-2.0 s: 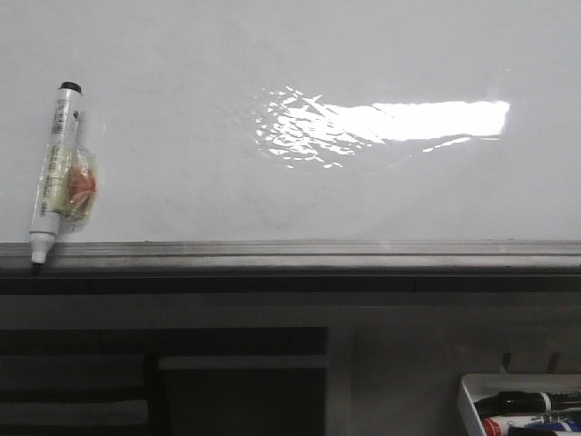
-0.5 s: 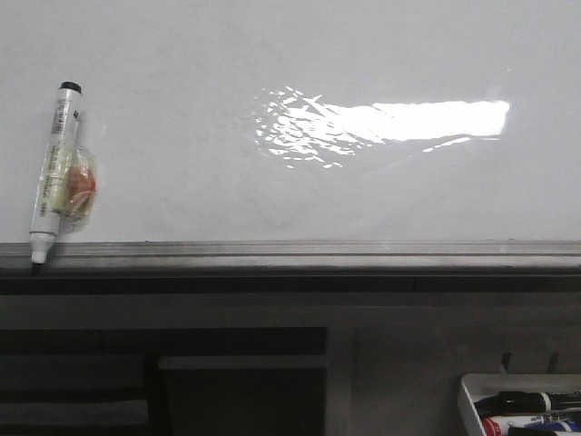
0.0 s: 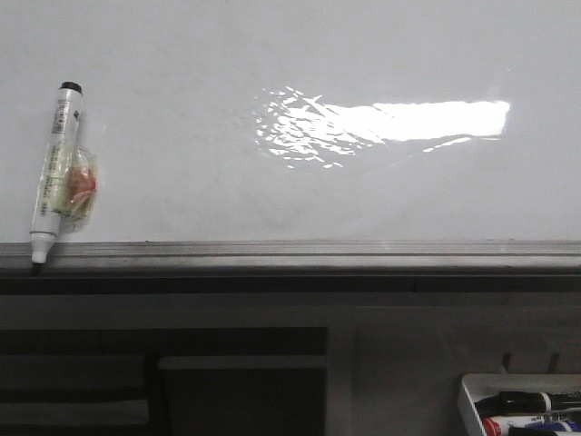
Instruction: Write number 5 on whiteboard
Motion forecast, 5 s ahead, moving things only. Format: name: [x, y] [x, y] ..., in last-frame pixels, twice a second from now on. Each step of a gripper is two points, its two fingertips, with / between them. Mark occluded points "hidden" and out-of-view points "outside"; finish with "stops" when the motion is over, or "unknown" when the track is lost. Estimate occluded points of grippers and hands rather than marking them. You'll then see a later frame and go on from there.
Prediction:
white marker with taped red magnet: [59, 177] [59, 177] [59, 177] [59, 177] [59, 177] [59, 177] [59, 177] [59, 177] [71, 173] [89, 136] [172, 102]
left gripper: outside outside outside outside outside [15, 114]/[0, 91] [37, 158]/[12, 135] [74, 233]/[32, 209] [78, 228]/[38, 207] [79, 205]/[44, 174] [161, 186]/[121, 134]

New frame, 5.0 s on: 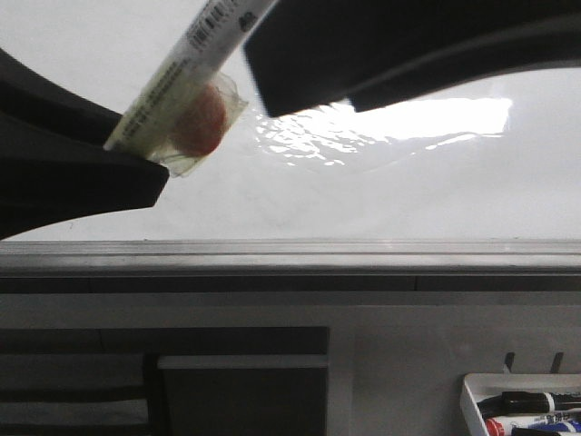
white marker with taped red magnet: [172, 102] [171, 106] [170, 114] [242, 76] [231, 0] [231, 9] [230, 18] [234, 30] [261, 47] [302, 41] [262, 47]
left gripper: [161, 186]/[121, 134] [161, 192]/[121, 137] [163, 196]/[123, 139] [103, 122]/[59, 65] [46, 58]/[5, 14] [40, 47]/[3, 9] [33, 36]/[1, 4] [27, 27]/[0, 0] [28, 28]/[0, 0] [29, 30]/[0, 0] [125, 81]/[74, 27]
right gripper: [261, 84]/[354, 91] [128, 56]/[244, 72] [162, 60]/[218, 71] [231, 35]/[277, 47] outside outside outside [230, 3]/[261, 5] [250, 14]/[283, 24] [297, 6]/[327, 18] [261, 0]/[300, 9]

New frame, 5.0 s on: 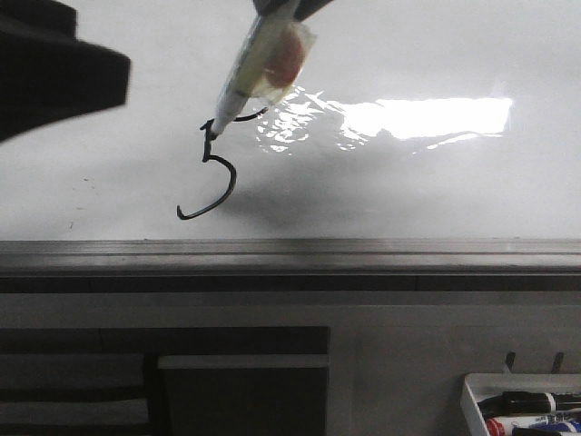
white marker with taped red magnet: [262, 47] [233, 79] [197, 82] [162, 85] [98, 113] [85, 123] [84, 130] [83, 137] stops
left gripper: [125, 81]/[74, 27] [222, 150]/[184, 104] [190, 153]/[158, 121] [158, 155]/[132, 138] [106, 167]/[93, 88] outside outside outside outside outside outside
right gripper: [261, 0]/[300, 9] [221, 25]/[267, 32] outside outside outside outside outside outside outside outside outside

